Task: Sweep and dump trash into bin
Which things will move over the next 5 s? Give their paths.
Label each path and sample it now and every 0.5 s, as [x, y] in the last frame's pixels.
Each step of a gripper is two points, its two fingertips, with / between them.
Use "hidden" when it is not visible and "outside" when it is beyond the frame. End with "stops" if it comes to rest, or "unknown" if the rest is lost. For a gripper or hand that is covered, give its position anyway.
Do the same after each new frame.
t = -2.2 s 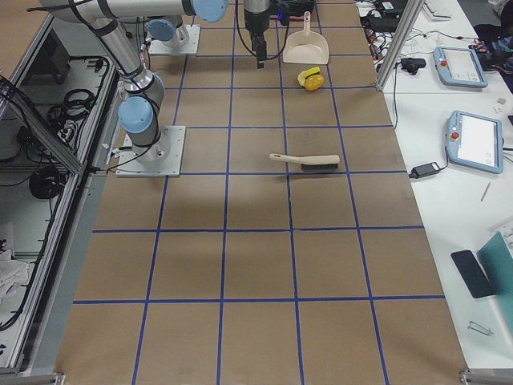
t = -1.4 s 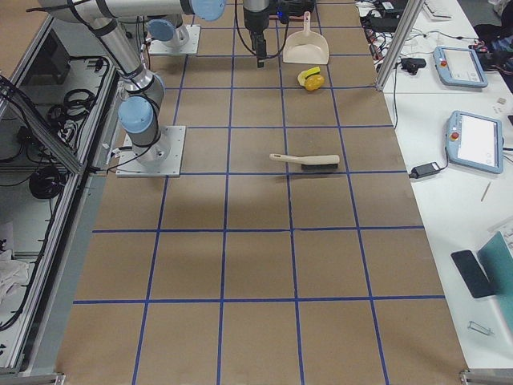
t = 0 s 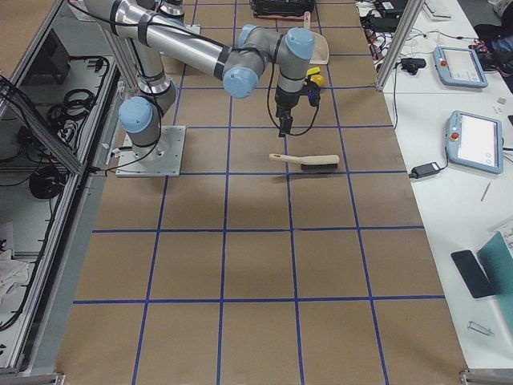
cream hand brush with dark bristles: [309, 161] [309, 161] [309, 161] [309, 161] [309, 161] [309, 161] [309, 161] [310, 160] [313, 149] [317, 137] [318, 121]
robot's left gripper: [306, 5]/[289, 8] [311, 13]/[295, 13] [313, 19]/[297, 19] [314, 21]/[299, 21] [313, 23]/[299, 23] [311, 24]/[300, 24] stops
robot's right gripper: [279, 116]/[281, 135] [278, 135]/[282, 152] [281, 146]/[285, 164] [279, 154]/[282, 173] [281, 153]/[283, 171] [282, 156]/[283, 170] [281, 157]/[283, 169] [282, 160]/[283, 166] [283, 158]/[284, 163] [290, 140]/[291, 145] [293, 113]/[292, 118]

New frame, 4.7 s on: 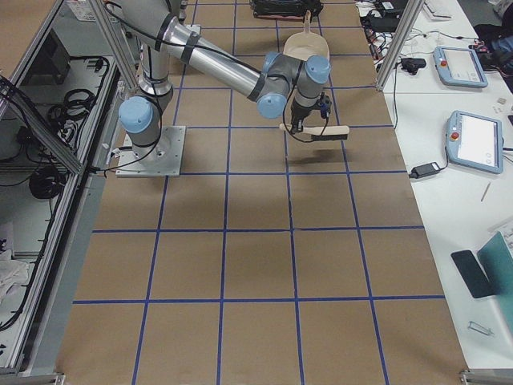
cream hand brush with dark bristles: [319, 132] [317, 113] [315, 93] [310, 87] [305, 81] [302, 72] [300, 62] [299, 55] [303, 56] [307, 59] [311, 86]
beige dustpan: [306, 48] [306, 49] [306, 49] [306, 49] [306, 49] [306, 49] [306, 49] [306, 49] [307, 48] [307, 47] [308, 36]
yellow and green sponge: hidden hidden [308, 75] [309, 70] [310, 65] [310, 59] [309, 50] [309, 45] [309, 44] [309, 43] [310, 32]
orange-yellow toy potato: hidden hidden [314, 82] [315, 79] [316, 75] [317, 68] [317, 59] [317, 54] [317, 54] [318, 53] [319, 42]
robot's right gripper: [292, 129]/[292, 134] [293, 102]/[292, 107] [289, 86]/[289, 91] [283, 81]/[282, 85] [280, 76]/[279, 80] [279, 66]/[279, 70] [277, 56]/[276, 60] [278, 47]/[277, 51] [281, 45]/[280, 49] [285, 52]/[284, 56] [293, 72]/[292, 76]

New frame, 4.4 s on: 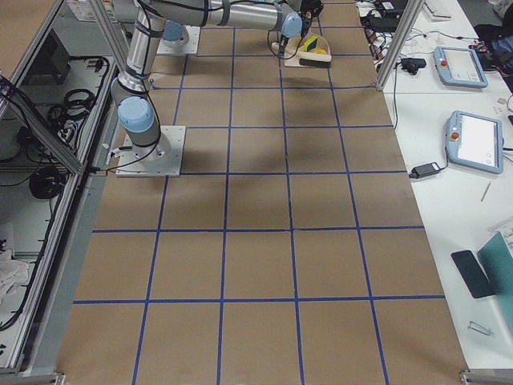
cream hand brush with dark bristles: [306, 56] [310, 83] [314, 109] [314, 133] [311, 154] [311, 160] stops
beige dustpan: [307, 48] [308, 37] [310, 26] [307, 14] [299, 3] hidden hidden hidden hidden hidden hidden
yellow and green sponge: [309, 44] [310, 33] [311, 22] hidden hidden hidden hidden hidden hidden hidden hidden
orange-yellow toy potato: [317, 55] [319, 43] [321, 32] hidden hidden hidden hidden hidden hidden hidden hidden
robot's left gripper: [310, 25]/[304, 25] [310, 21]/[304, 22] [309, 10]/[303, 10] outside outside outside outside outside outside outside outside
robot's right gripper: [284, 51]/[283, 55] [292, 69]/[291, 73] [291, 97]/[290, 102] [285, 131]/[285, 136] [282, 151]/[282, 157] [283, 157]/[283, 162] [284, 157]/[284, 162] [284, 157]/[284, 162] stops

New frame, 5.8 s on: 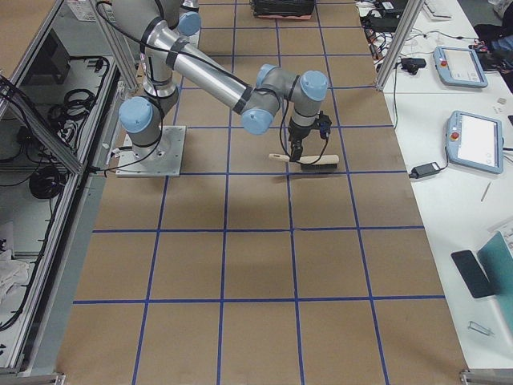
beige dustpan: hidden hidden hidden hidden hidden hidden [307, 14] [310, 29] [310, 40] [308, 44] [306, 48]
robot's left gripper: outside outside outside outside outside outside outside [311, 12]/[305, 12] [311, 18]/[305, 18] [309, 23]/[303, 23] [312, 23]/[302, 22]
robot's right gripper: [291, 140]/[292, 159] [294, 110]/[295, 129] [290, 81]/[293, 97] [283, 67]/[289, 81] [279, 66]/[285, 80] [277, 61]/[283, 76] [274, 59]/[278, 75] stops

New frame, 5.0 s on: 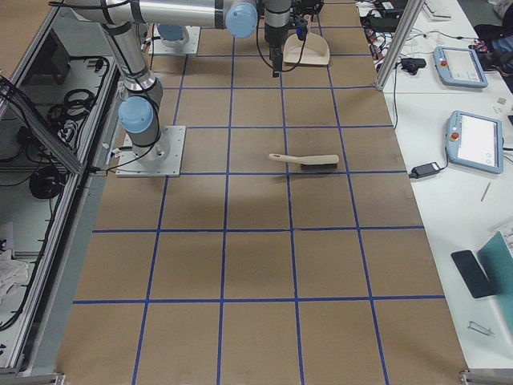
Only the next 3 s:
robot's left gripper: [312, 23]/[302, 22] [313, 11]/[301, 12] outside outside outside outside outside

